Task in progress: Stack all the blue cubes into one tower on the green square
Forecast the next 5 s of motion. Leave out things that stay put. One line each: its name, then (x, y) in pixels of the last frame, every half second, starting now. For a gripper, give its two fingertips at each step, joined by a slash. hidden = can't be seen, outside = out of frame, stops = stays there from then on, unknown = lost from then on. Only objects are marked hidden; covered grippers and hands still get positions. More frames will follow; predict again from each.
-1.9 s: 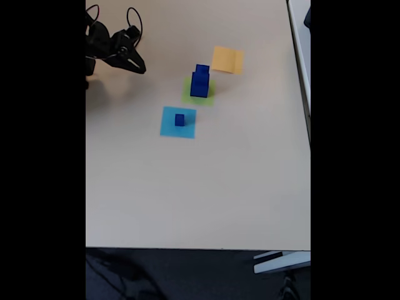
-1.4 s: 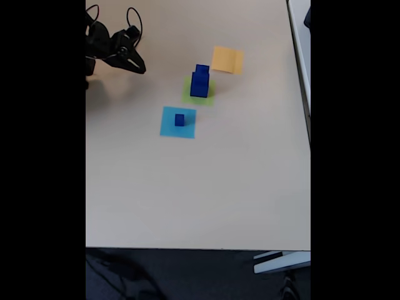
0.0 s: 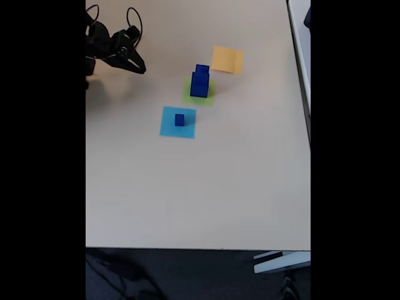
gripper: (142, 75)/(142, 75) (142, 75)/(142, 75) (142, 75)/(142, 75) (142, 75)/(142, 75) (142, 75)/(142, 75) (142, 75)/(142, 75) (142, 75)/(142, 75) (142, 75)/(142, 75) (142, 75)/(142, 75) (153, 65)/(153, 65) (159, 57)/(159, 57)

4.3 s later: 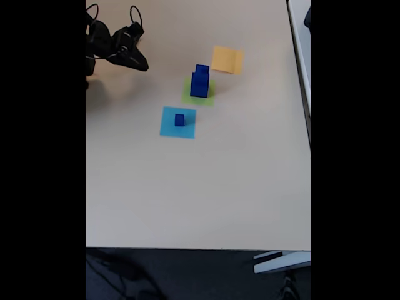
gripper: (145, 73)/(145, 73) (159, 58)/(159, 58) (158, 55)/(158, 55) (156, 58)/(156, 58) (164, 57)/(164, 57) (173, 53)/(173, 53) (179, 55)/(179, 55) (186, 50)/(186, 50) (191, 48)/(195, 52) (199, 45)/(206, 51) (201, 49)/(204, 60)

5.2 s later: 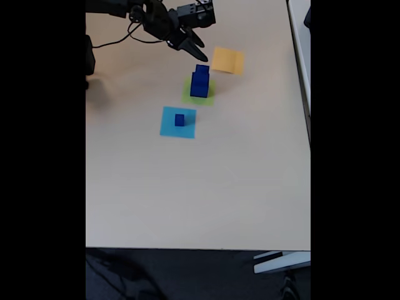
tiny blue cube: (202, 68) (202, 68) (202, 68) (202, 68) (202, 68) (202, 68) (203, 68) (204, 67) (205, 67) (206, 65) (214, 57)
gripper: (205, 48)/(208, 60) (209, 55)/(211, 66) (208, 58)/(210, 69) (206, 61)/(209, 72) (205, 62)/(207, 72) (205, 64)/(206, 72) (204, 65)/(206, 72) (204, 66)/(205, 71) (204, 66)/(205, 70) (205, 66)/(205, 68) (214, 58)/(215, 59)

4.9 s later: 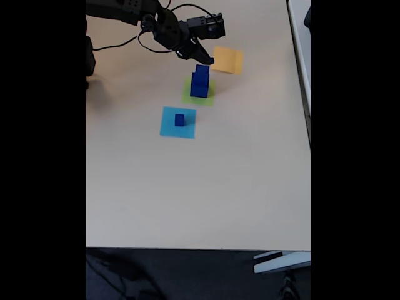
tiny blue cube: (212, 60) (223, 47) (227, 43) (226, 46) (223, 52) (221, 56) stops
gripper: (211, 61)/(211, 63) (226, 44)/(227, 46) (227, 40)/(227, 42) (225, 46)/(225, 48) (221, 53)/(222, 54) (223, 53)/(223, 56) (227, 52)/(228, 57) (244, 33)/(250, 41) (240, 36)/(244, 45) (215, 61)/(219, 72) (207, 64)/(212, 83)

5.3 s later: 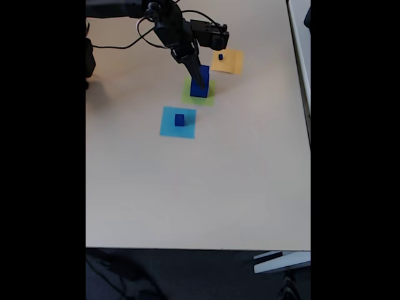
small blue cube: (179, 120) (179, 120) (179, 120) (179, 120) (179, 120) (179, 120) (179, 120) (179, 120) (179, 120) (180, 116) (179, 111)
gripper: (201, 67)/(204, 89) (183, 79)/(185, 101) (183, 87)/(183, 108) (182, 92)/(178, 114) (175, 96)/(171, 117) (173, 105)/(171, 125) (178, 109)/(176, 128) (178, 112)/(176, 131) (180, 113)/(178, 130) (180, 113)/(180, 118) (180, 113)/(179, 116)

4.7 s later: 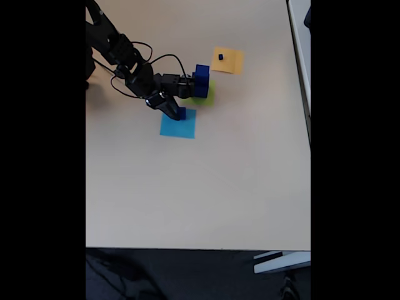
small blue cube: (181, 114) (178, 109) (183, 93) (197, 69) (205, 61) (205, 59) (202, 63) stops
gripper: (180, 114)/(180, 118) (177, 109)/(177, 113) (180, 96)/(180, 99) (198, 68)/(198, 72) (204, 61)/(204, 66) (205, 59)/(205, 64) (203, 63)/(203, 67) stops

